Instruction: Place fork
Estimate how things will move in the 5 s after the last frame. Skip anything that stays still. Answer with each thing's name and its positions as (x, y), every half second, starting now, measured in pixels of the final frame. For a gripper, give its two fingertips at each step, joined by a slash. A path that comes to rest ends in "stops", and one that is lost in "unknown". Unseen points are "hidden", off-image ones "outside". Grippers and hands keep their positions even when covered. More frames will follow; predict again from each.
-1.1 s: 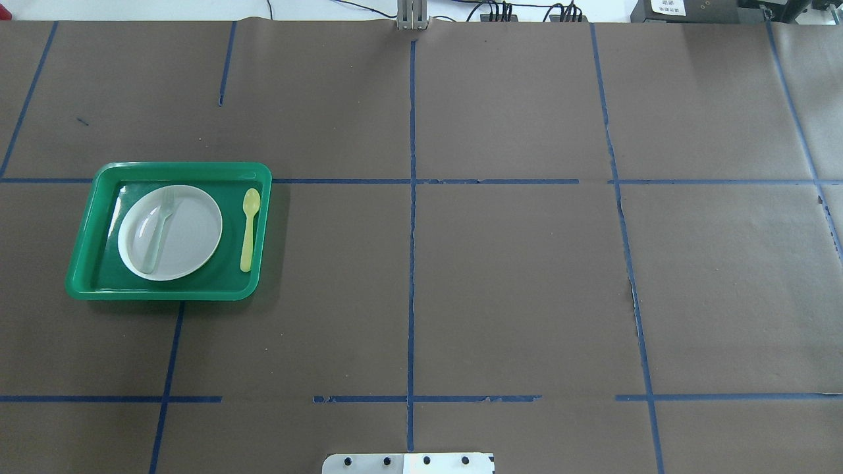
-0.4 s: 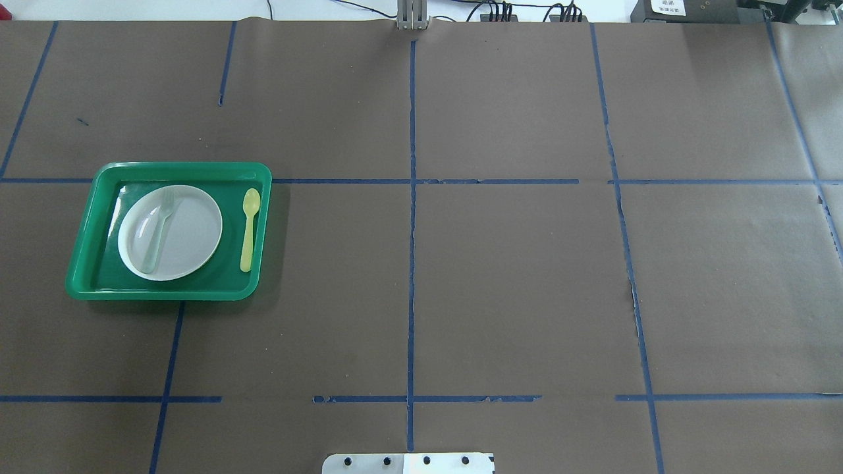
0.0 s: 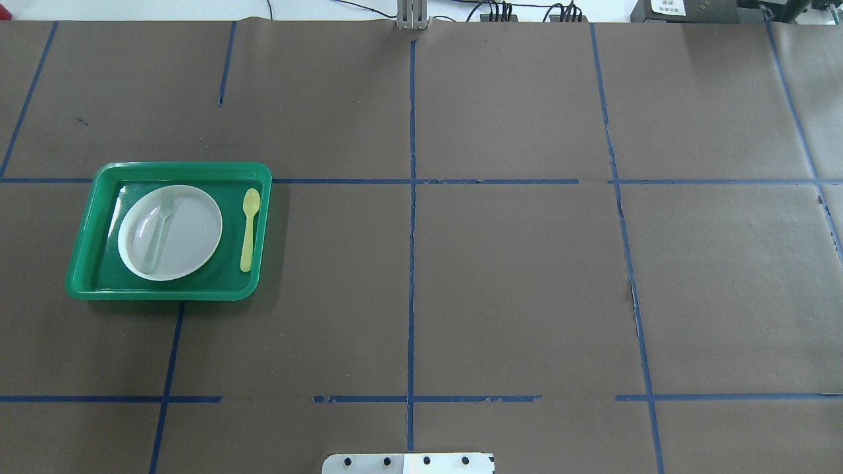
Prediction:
pale translucent plastic fork: (158, 233) (158, 233) (158, 233) (158, 233) (158, 233) (159, 233) (161, 231) (163, 227) (161, 221) (130, 208) (110, 217)
robot's left gripper: outside outside/(11, 195) (68, 201)/(116, 207) (122, 218)/(168, 222) (134, 235)/(179, 239) (134, 241)/(178, 245) (147, 244)/(171, 246) (156, 245)/(166, 245) (155, 236)/(165, 237) (122, 222)/(133, 221) (100, 235)/(111, 234)

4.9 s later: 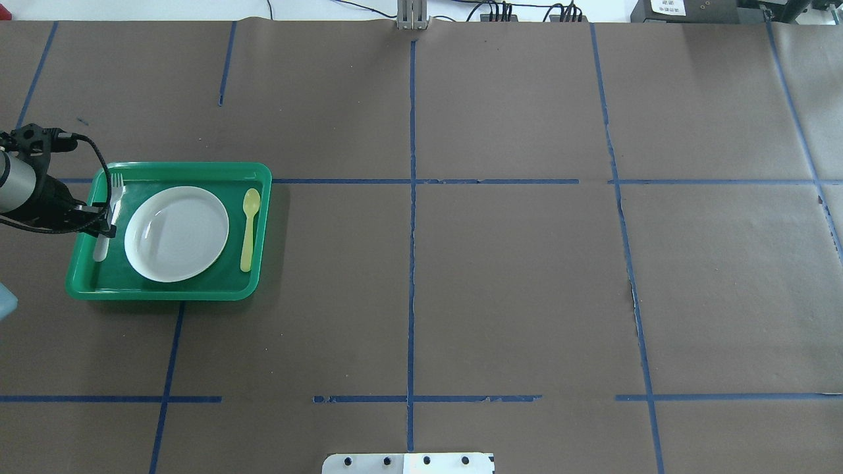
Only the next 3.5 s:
robot's left gripper: (103, 232)/(113, 232) (98, 241)/(109, 240) (93, 243)/(111, 241) (73, 236)/(121, 234) (2, 207)/(54, 201) outside outside outside

